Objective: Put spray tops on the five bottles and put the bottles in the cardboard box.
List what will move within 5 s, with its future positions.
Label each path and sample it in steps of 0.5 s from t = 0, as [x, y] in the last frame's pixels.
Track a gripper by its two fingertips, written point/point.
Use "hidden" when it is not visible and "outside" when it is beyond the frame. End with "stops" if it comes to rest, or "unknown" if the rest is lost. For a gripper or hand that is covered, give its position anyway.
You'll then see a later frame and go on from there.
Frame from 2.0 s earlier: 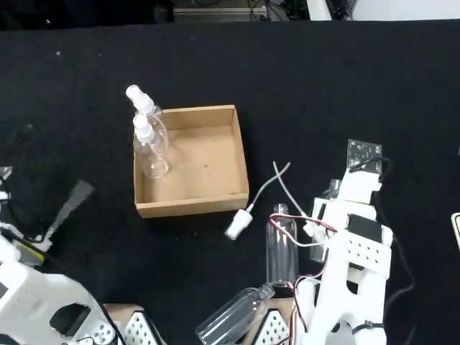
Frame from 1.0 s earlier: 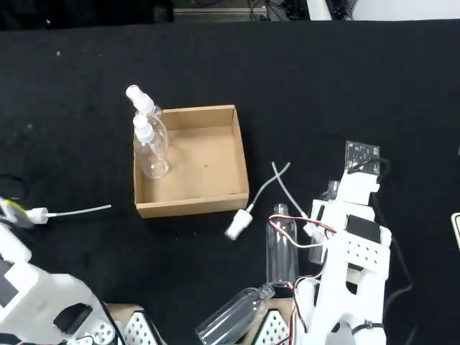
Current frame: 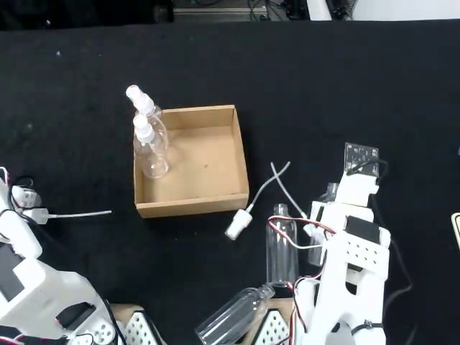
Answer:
white spray top with dip tube: [56, 216] hidden hidden hidden hidden hidden hidden [118, 58] [258, 59] [272, 74] [272, 104]
clear plastic bottle: [326, 227] [326, 227] [326, 227] [326, 227] [331, 217] [322, 182] [288, 154] [268, 159] stops
left gripper: [37, 204]/[32, 223] [34, 203]/[25, 214] [39, 209]/[29, 214] [50, 218]/[39, 223] [35, 204]/[23, 208] [14, 183]/[2, 185] outside [141, 38]/[100, 39] [284, 42]/[243, 30] [298, 57]/[262, 45] [279, 86]/[242, 73]
right gripper: [313, 209]/[343, 214] [313, 209]/[343, 214] [313, 209]/[343, 214] [313, 209]/[343, 214] [318, 199]/[349, 204] [306, 166]/[343, 170] [265, 144]/[307, 141] [244, 149]/[283, 144] stops

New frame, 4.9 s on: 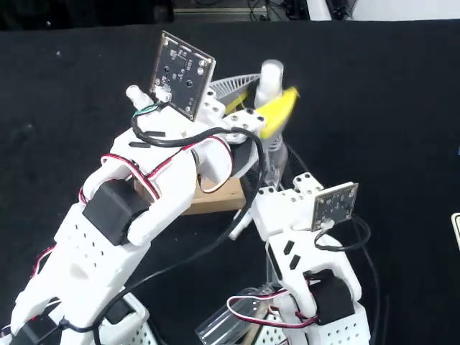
white spray top with dip tube: [270, 97] [284, 131] [365, 126] [400, 120] [407, 133] [412, 137] [417, 140] [422, 144] [427, 148] [431, 152] [429, 153]
clear plastic bottle: [267, 160] [274, 159] [352, 155] [388, 149] [393, 156] [398, 158] [402, 161] [406, 164] [409, 166] [412, 169] [411, 170]
left gripper: [296, 89]/[262, 75] [209, 71]/[162, 62] [81, 124]/[67, 129] [81, 158]/[71, 164] [84, 165]/[75, 170] stops
right gripper: [242, 150]/[282, 142] [252, 149]/[294, 141] [330, 138]/[373, 142] [368, 133]/[408, 141] [375, 137]/[414, 149] [381, 140]/[420, 153] [387, 142]/[426, 156] [392, 144]/[432, 160] [397, 144]/[440, 163] [403, 144]/[448, 167] [402, 144]/[444, 166]

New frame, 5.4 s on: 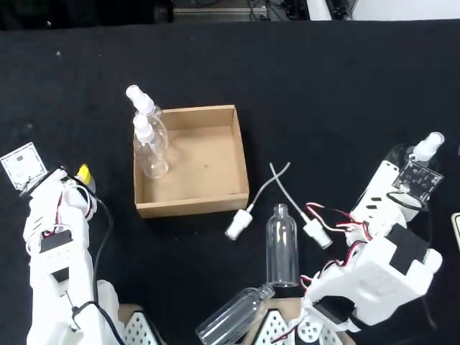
white spray top with dip tube: [425, 151] [413, 147] [339, 116] [215, 167] [206, 175] [188, 163] [170, 151] [155, 148] [147, 153] [146, 157] [146, 159]
clear plastic bottle: [408, 170] [401, 165] [331, 133] [211, 170] [197, 176] [183, 170] [170, 165] [159, 167] [154, 172] [153, 176] [153, 178]
left gripper: [85, 165]/[75, 170] [85, 165]/[75, 170] [85, 165]/[75, 170] [82, 165]/[73, 170] [50, 165]/[42, 172] [44, 167]/[37, 175] [39, 169]/[32, 177] stops
right gripper: [397, 145]/[435, 162] [385, 140]/[425, 156] [309, 112]/[358, 115] [185, 165]/[212, 143] [173, 173]/[200, 149] [160, 166]/[187, 143] [147, 159]/[175, 138] [137, 160]/[162, 140] [130, 166]/[155, 145] [129, 171]/[154, 150] [128, 173]/[155, 153]

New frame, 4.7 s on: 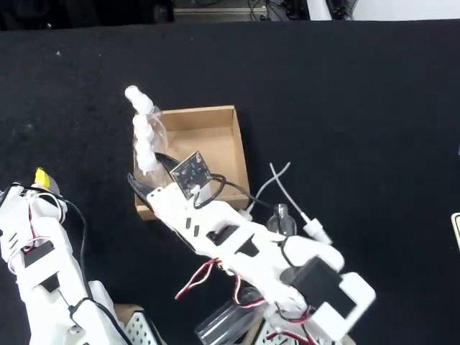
white spray top with dip tube: [146, 159] [146, 160] [146, 160] [145, 161] [144, 162] [146, 163] [148, 164] [149, 167] stops
right gripper: [129, 173]/[155, 152] [127, 173]/[155, 153] [127, 173]/[155, 153] [125, 175]/[152, 152] [124, 176]/[149, 152] [125, 175]/[156, 146] [126, 175]/[161, 144] [128, 176]/[162, 146] [130, 178]/[163, 149] [128, 170]/[163, 139] [154, 149]/[196, 111]

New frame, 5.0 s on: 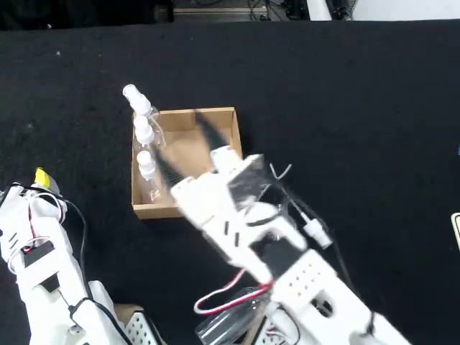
right gripper: [154, 149]/[196, 111] [201, 159]/[208, 155] [184, 179]/[190, 174] [174, 181]/[180, 177] [174, 180]/[180, 176] [175, 182]/[181, 178] [175, 183]/[182, 179] [174, 185]/[180, 180] [171, 185]/[177, 180] [165, 182]/[172, 178] [169, 179]/[175, 175]

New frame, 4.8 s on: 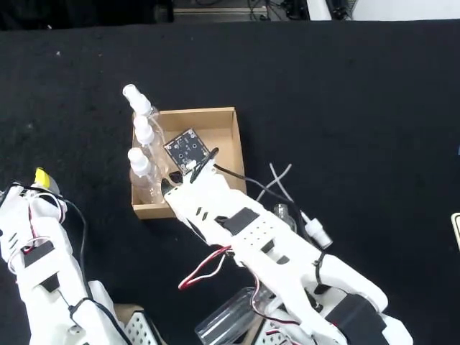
clear plastic bottle: [282, 247] [282, 247] [282, 247] [282, 247] [282, 247] [282, 247] [282, 246] [302, 229] [334, 205] hidden hidden
right gripper: [163, 179]/[169, 174] [178, 180]/[185, 175] [231, 137]/[239, 135] [277, 208]/[291, 196] [272, 226]/[293, 214] [268, 244]/[296, 232] [267, 250]/[294, 236] [288, 236]/[315, 221] [337, 213]/[365, 202] [364, 214]/[393, 208] [366, 212]/[395, 208]

